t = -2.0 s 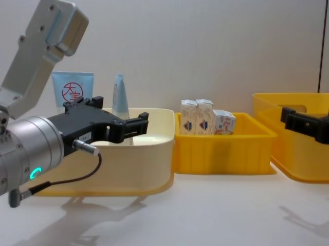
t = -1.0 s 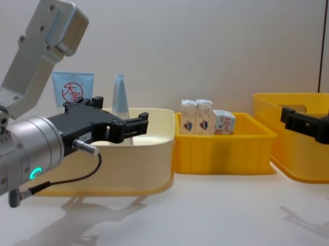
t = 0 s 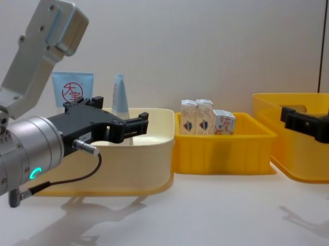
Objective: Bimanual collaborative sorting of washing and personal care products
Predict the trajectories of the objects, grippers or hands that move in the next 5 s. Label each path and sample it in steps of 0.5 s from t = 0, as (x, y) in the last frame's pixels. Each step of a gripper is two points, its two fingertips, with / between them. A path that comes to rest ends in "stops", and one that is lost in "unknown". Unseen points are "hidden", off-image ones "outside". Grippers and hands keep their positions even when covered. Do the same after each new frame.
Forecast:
pink floral soap box: (223, 133) (223, 133) (223, 133) (223, 133) (223, 133) (223, 133) (223, 133) (221, 133) (220, 134) (217, 135) (214, 122)
right gripper: (284, 115)/(328, 113) (250, 82)/(294, 82) (228, 72)/(272, 72) (220, 83)/(265, 86) (219, 98)/(263, 103) (212, 104)/(255, 110) (203, 111)/(245, 117) (202, 115)/(239, 120) (202, 119)/(234, 121) (205, 118)/(229, 118) (205, 103)/(225, 103)

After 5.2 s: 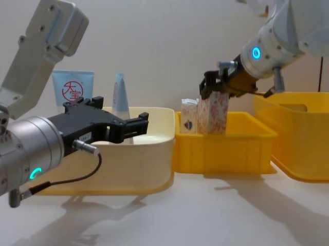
pink floral soap box: (213, 114) (226, 71) (269, 28) (312, 19) (322, 41) hidden hidden hidden hidden hidden hidden
left gripper: (99, 104)/(144, 122) (99, 104)/(144, 122) (99, 104)/(144, 122) (99, 104)/(144, 122) (99, 104)/(144, 122) (99, 103)/(144, 121) (99, 102)/(144, 121) (106, 88)/(150, 104) (109, 81)/(152, 93) (107, 83)/(149, 92) (108, 88)/(149, 97)
right gripper: (204, 94)/(224, 93) (218, 48)/(238, 47) (235, 15)/(254, 14) outside (321, 25)/(328, 24) (311, 33)/(328, 34) (298, 44)/(328, 47) (295, 47)/(328, 50) stops

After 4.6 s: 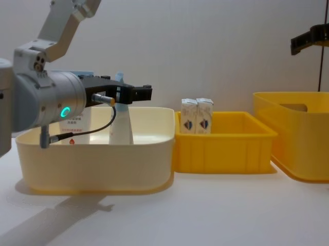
blue and white cleanser tube: (121, 122) (121, 122) (121, 122) (117, 121) (113, 121) (110, 121) (109, 121) (110, 96) (111, 55) (119, 22) (130, 1)
left gripper: (106, 83)/(149, 93) (109, 89)/(150, 98) (101, 96)/(140, 107) (103, 100)/(132, 107) (105, 104)/(124, 107) (107, 105)/(120, 106) (107, 105)/(120, 106) (108, 79)/(121, 81) (109, 36)/(123, 39) outside outside
right gripper: (294, 48)/(328, 51) (294, 48)/(328, 51) (294, 48)/(328, 51) (294, 48)/(328, 51) (294, 48)/(328, 51) (294, 48)/(328, 51) (294, 48)/(328, 51) (293, 48)/(328, 50) (290, 47)/(328, 48) (275, 46)/(313, 45) (252, 46)/(287, 42)

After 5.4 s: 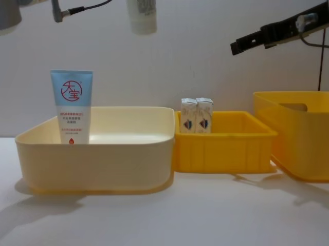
blue and white cleanser tube: (140, 0) (153, 0) (158, 0) (157, 2) (157, 4) (156, 4) (156, 4) (155, 4) (155, 4) (155, 4) (158, 3)
right gripper: (234, 49)/(267, 44) (201, 40)/(232, 35) (163, 35)/(194, 31) (145, 37)/(176, 32) (141, 36)/(170, 31) (139, 34)/(158, 31) (140, 33)/(151, 31) (139, 33)/(150, 31) (139, 33)/(150, 31) (139, 33)/(150, 31) (142, 33)/(153, 31)

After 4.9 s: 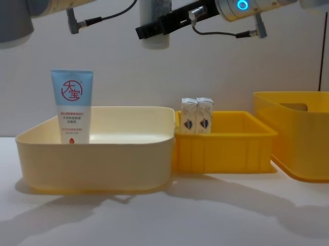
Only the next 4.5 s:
blue and white cleanser tube: (155, 4) (170, 1) (221, 0) (273, 0) (315, 22) (326, 39) hidden hidden hidden hidden
right gripper: (139, 33)/(150, 31) (155, 30)/(166, 28) (206, 22)/(217, 20) (261, 25)/(271, 24) (304, 51)/(315, 49) (320, 74)/(328, 72) (321, 81)/(328, 79) (323, 87)/(328, 85) stops

